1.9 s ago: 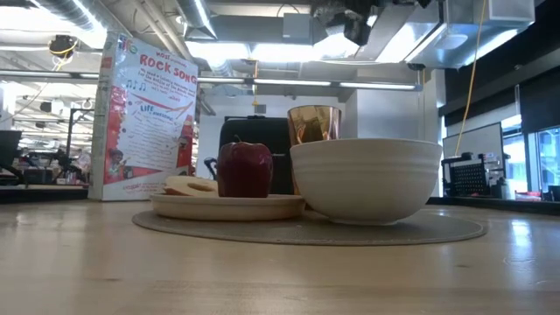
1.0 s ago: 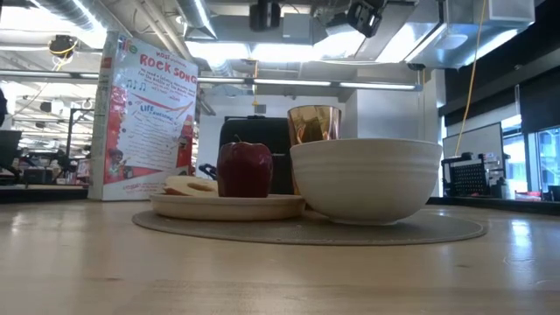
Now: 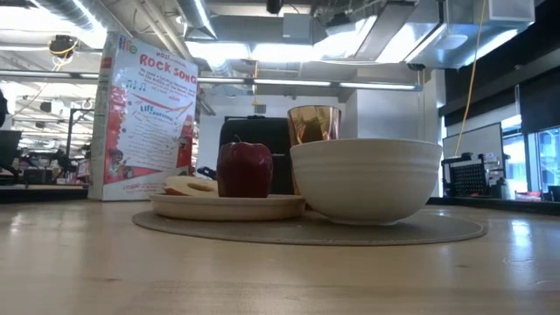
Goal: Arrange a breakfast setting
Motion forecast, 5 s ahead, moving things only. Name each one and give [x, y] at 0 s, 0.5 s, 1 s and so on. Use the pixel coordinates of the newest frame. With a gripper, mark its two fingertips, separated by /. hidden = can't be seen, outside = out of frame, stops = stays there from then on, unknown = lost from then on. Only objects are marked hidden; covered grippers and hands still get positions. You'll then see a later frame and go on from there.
wooden-handled spoon: hidden hidden hidden hidden hidden [407, 50] [442, 173] [431, 197] [423, 207] [420, 214] [420, 214]
robot's left gripper: outside outside outside outside outside [301, 23]/outside [292, 30]/[300, 8] [292, 30]/[300, 9] [291, 27]/[298, 5] outside outside
robot's right gripper: outside outside outside outside outside [378, 50]/[379, 50] [401, 156]/[401, 156] [390, 175]/[390, 175] [388, 182]/[393, 189] [375, 117]/[383, 129] outside

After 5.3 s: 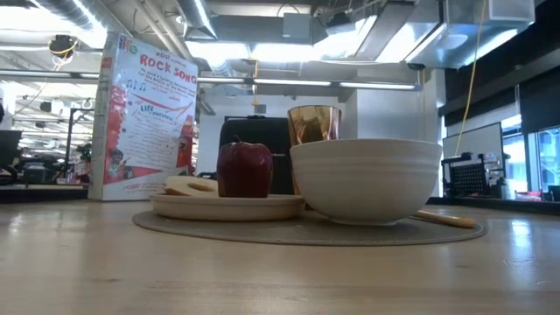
robot's left gripper: outside outside [147, 14]/[147, 14] [142, 55]/[142, 55] [133, 59]/[133, 59] [134, 72]/[134, 72] [140, 70]/[140, 70] stops
robot's right gripper: outside outside outside [444, 63]/[444, 63] [437, 82]/[437, 82] [441, 80]/[441, 80] [441, 83]/[441, 83] stops

